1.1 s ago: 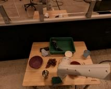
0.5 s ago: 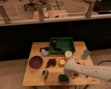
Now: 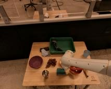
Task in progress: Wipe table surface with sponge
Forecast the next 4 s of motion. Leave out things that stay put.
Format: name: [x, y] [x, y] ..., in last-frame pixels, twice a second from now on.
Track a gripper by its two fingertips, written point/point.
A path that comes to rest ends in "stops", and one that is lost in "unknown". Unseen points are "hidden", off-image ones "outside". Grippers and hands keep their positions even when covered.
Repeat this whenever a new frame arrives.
dark green sponge: [62, 72] [57, 73] [58, 78] [64, 79] [63, 75] [58, 75] [57, 79] [60, 78] [63, 74]
robot's right gripper: [64, 71]/[63, 69] [59, 71]/[59, 70] [60, 77]/[59, 76] [67, 78]/[66, 76] [67, 73]/[66, 72] [60, 72]/[59, 71] [59, 77]/[58, 76] [64, 79]/[63, 78] [66, 73]/[65, 72]

